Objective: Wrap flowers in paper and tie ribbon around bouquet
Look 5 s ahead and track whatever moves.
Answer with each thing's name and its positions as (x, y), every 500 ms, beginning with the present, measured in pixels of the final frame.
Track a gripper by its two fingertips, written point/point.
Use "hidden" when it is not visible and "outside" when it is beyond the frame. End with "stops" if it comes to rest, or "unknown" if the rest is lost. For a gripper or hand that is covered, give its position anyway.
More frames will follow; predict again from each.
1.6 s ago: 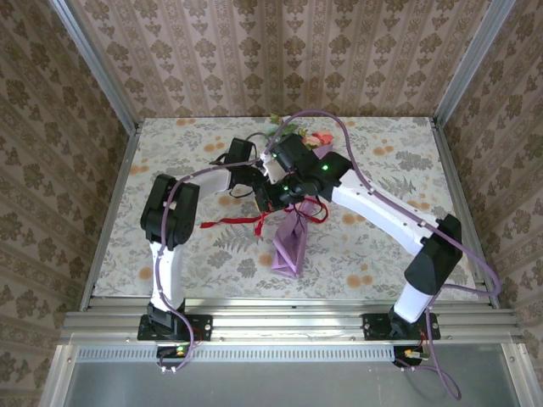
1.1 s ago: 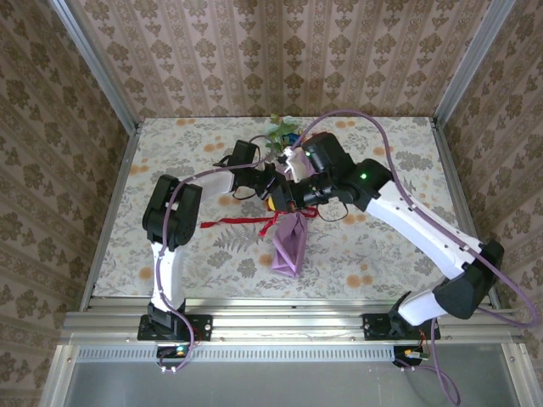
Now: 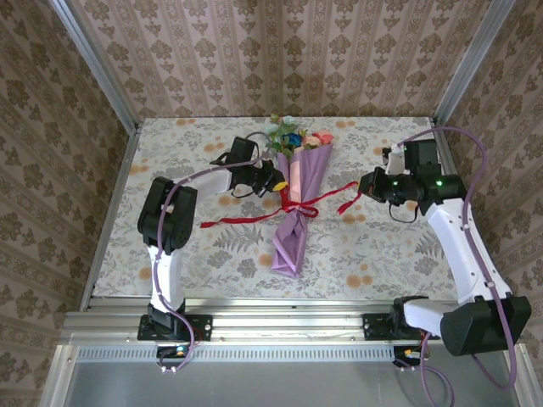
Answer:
robot's left gripper: (286, 183)/(286, 183) (285, 185)/(285, 185) (281, 185)/(281, 185) (280, 182)/(280, 182) (284, 192)/(285, 191) (283, 188)/(283, 188) (282, 185)/(282, 185) (283, 186)/(283, 186) (282, 188)/(283, 188) (281, 192)/(281, 192) (273, 190)/(273, 190)
robot's right gripper: (359, 186)/(359, 186) (371, 177)/(372, 177) (379, 189)/(379, 189) (376, 217)/(377, 217) (364, 211)/(370, 215) (311, 198)/(314, 204) (304, 196)/(305, 203) (303, 198)/(304, 206) (304, 200)/(304, 201) (305, 205)/(305, 205) (303, 207)/(303, 208)

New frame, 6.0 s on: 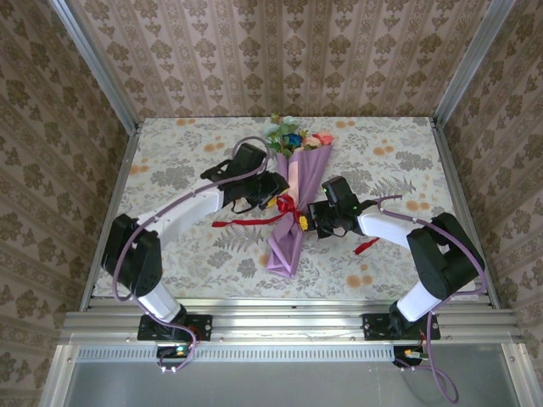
robot's left gripper: (276, 199)/(286, 190) (285, 210)/(301, 206) (284, 210)/(297, 206) (287, 209)/(292, 208) (285, 212)/(285, 212) stops
robot's right gripper: (301, 223)/(301, 224) (301, 224)/(301, 224) (301, 224)/(301, 225) (300, 224)/(300, 225) (301, 224)/(301, 225) (304, 212)/(306, 220) (300, 209)/(301, 218) (296, 208)/(297, 217) (296, 211)/(297, 216) (298, 210)/(299, 211) (304, 201)/(304, 201)

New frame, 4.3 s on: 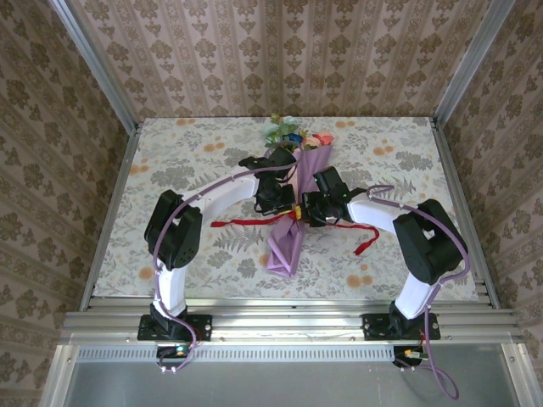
robot's left gripper: (286, 210)/(286, 210) (286, 210)/(286, 210) (274, 208)/(289, 202) (259, 222)/(276, 203) (271, 218)/(276, 196) (277, 215)/(278, 207) (271, 212)/(271, 211) (267, 216)/(267, 216) (266, 214)/(266, 214) stops
robot's right gripper: (297, 213)/(297, 214) (302, 205)/(302, 205) (303, 200)/(303, 200) (303, 200)/(303, 200) (303, 200)/(303, 200) (302, 199)/(302, 200) (304, 197)/(304, 197) (320, 198)/(320, 198) (333, 205)/(333, 205) (345, 206)/(345, 207) (334, 188)/(336, 199)

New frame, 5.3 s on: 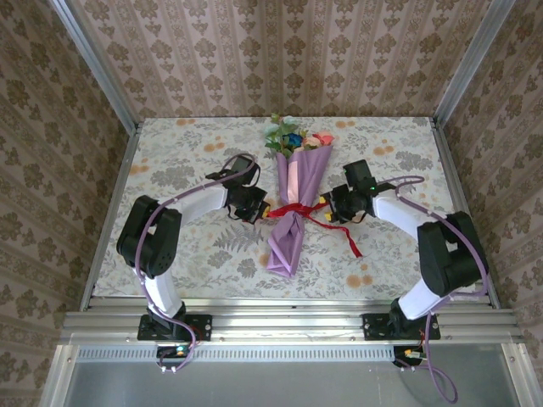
robot's left gripper: (267, 212)/(267, 212) (267, 212)/(267, 212) (266, 212)/(267, 212) (256, 211)/(257, 211) (247, 211)/(247, 211) (240, 212)/(240, 212) (239, 222)/(249, 207) (252, 227)/(260, 206) (257, 221)/(262, 203) (259, 215)/(259, 215) (252, 214)/(252, 214)
robot's right gripper: (323, 202)/(326, 213) (313, 200)/(317, 210) (314, 205)/(314, 206) (322, 204)/(322, 204) (331, 207)/(332, 207) (338, 204)/(339, 205) (336, 205)/(336, 206) (335, 205)/(335, 206) (334, 204)/(334, 205) (334, 205)/(334, 205) (341, 201)/(341, 202)

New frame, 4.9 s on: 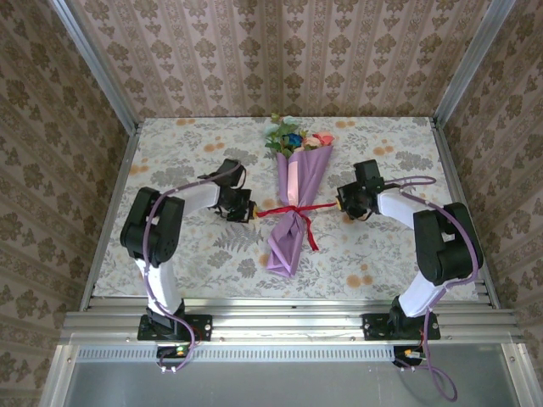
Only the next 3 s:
robot's left gripper: (254, 214)/(254, 214) (247, 213)/(247, 213) (243, 214)/(243, 213) (237, 215)/(244, 190) (200, 181)/(216, 156) (144, 225)/(174, 214) (155, 202)/(182, 196)
robot's right gripper: (339, 202)/(339, 202) (342, 202)/(342, 202) (348, 203)/(348, 203) (348, 189)/(356, 210) (382, 165)/(404, 190) (372, 213)/(403, 218) (365, 190)/(395, 192)

